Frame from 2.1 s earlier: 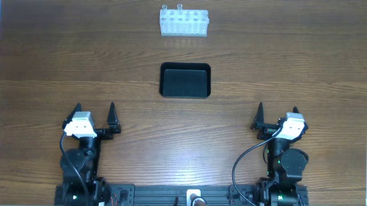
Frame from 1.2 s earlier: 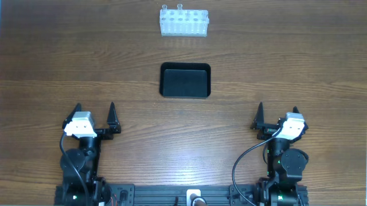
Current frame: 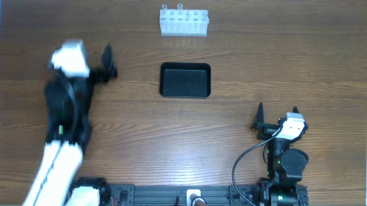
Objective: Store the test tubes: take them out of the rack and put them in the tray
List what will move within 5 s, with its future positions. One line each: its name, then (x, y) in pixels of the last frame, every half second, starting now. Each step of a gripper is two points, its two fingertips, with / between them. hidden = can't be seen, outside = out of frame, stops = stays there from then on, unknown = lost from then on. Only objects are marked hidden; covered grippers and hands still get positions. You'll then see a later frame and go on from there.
left gripper: (67, 45)/(108, 44) (130, 15)/(164, 11) (136, 13)/(171, 10) (139, 9)/(173, 6) (144, 7)/(173, 5) (150, 7)/(172, 5) (158, 8)/(170, 7) (161, 9)/(170, 8) (163, 11)/(171, 10) (163, 9)/(171, 8) (163, 14)/(171, 13)

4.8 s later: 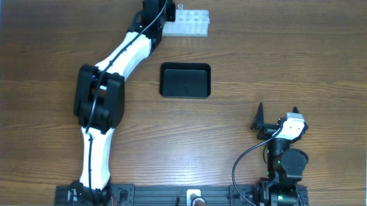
clear test tube: hidden hidden hidden (171, 69) (172, 76) (172, 79) (172, 81) (172, 81) (173, 83) (171, 83) (170, 83)
left gripper: (162, 6)/(170, 5) (165, 25)/(173, 26) (167, 45)/(175, 46) (168, 60)/(176, 62) (169, 67)/(177, 68) (169, 70)/(177, 71) (168, 71)/(177, 72) (167, 72)/(178, 73) (164, 66)/(181, 67) (159, 33)/(182, 35) (150, 1)/(175, 1)

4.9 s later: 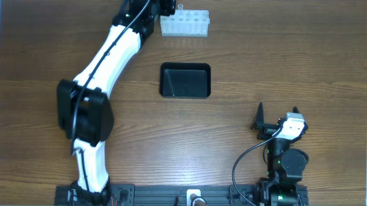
clear test tube: (181, 17) (181, 17) (181, 17) (181, 17) hidden hidden hidden hidden hidden hidden (173, 59)
left gripper: (149, 1)/(174, 1) (156, 1)/(179, 2) (163, 2)/(183, 4) (168, 3)/(183, 6) (171, 4)/(184, 7) (175, 6)/(184, 8) (177, 8)/(184, 10) (177, 8)/(184, 10) (178, 7)/(185, 9) outside (169, 53)/(177, 54)

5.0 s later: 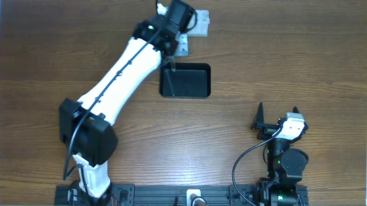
clear test tube: (173, 59) (175, 68) (177, 77) (178, 81) (178, 82) (179, 83) (178, 83) stops
left gripper: (169, 53)/(177, 54) (171, 60)/(179, 62) (173, 68)/(181, 69) (174, 70)/(182, 71) (173, 72)/(183, 73) (164, 53)/(182, 56) (129, 52)/(157, 56) (88, 57)/(125, 62) (76, 86)/(115, 90) (87, 101)/(122, 105) (87, 101)/(122, 106)

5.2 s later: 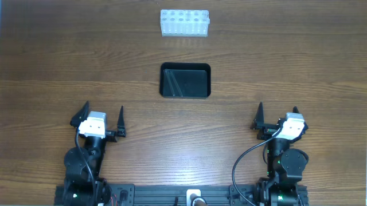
right gripper: (261, 102)/(295, 106) (261, 102)/(295, 106) (263, 98)/(298, 103) (263, 78)/(300, 84) (221, 37)/(257, 34) (181, 24)/(216, 22) (175, 17)/(209, 16) (170, 11)/(203, 12) (174, 12)/(203, 13) (180, 14)/(201, 15) (187, 17)/(199, 17)

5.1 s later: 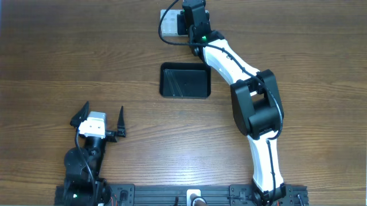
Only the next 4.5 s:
clear test tube: hidden hidden hidden hidden hidden (189, 67) (184, 77) (184, 82) (182, 84) (181, 84)
right gripper: (189, 17)/(199, 17) (190, 17)/(198, 17) (191, 15)/(199, 15) (193, 11)/(201, 11) (192, 23)/(200, 23) (185, 60)/(193, 60) (181, 68)/(188, 68) (180, 72)/(189, 72) (178, 73)/(191, 73) (185, 41)/(202, 41)

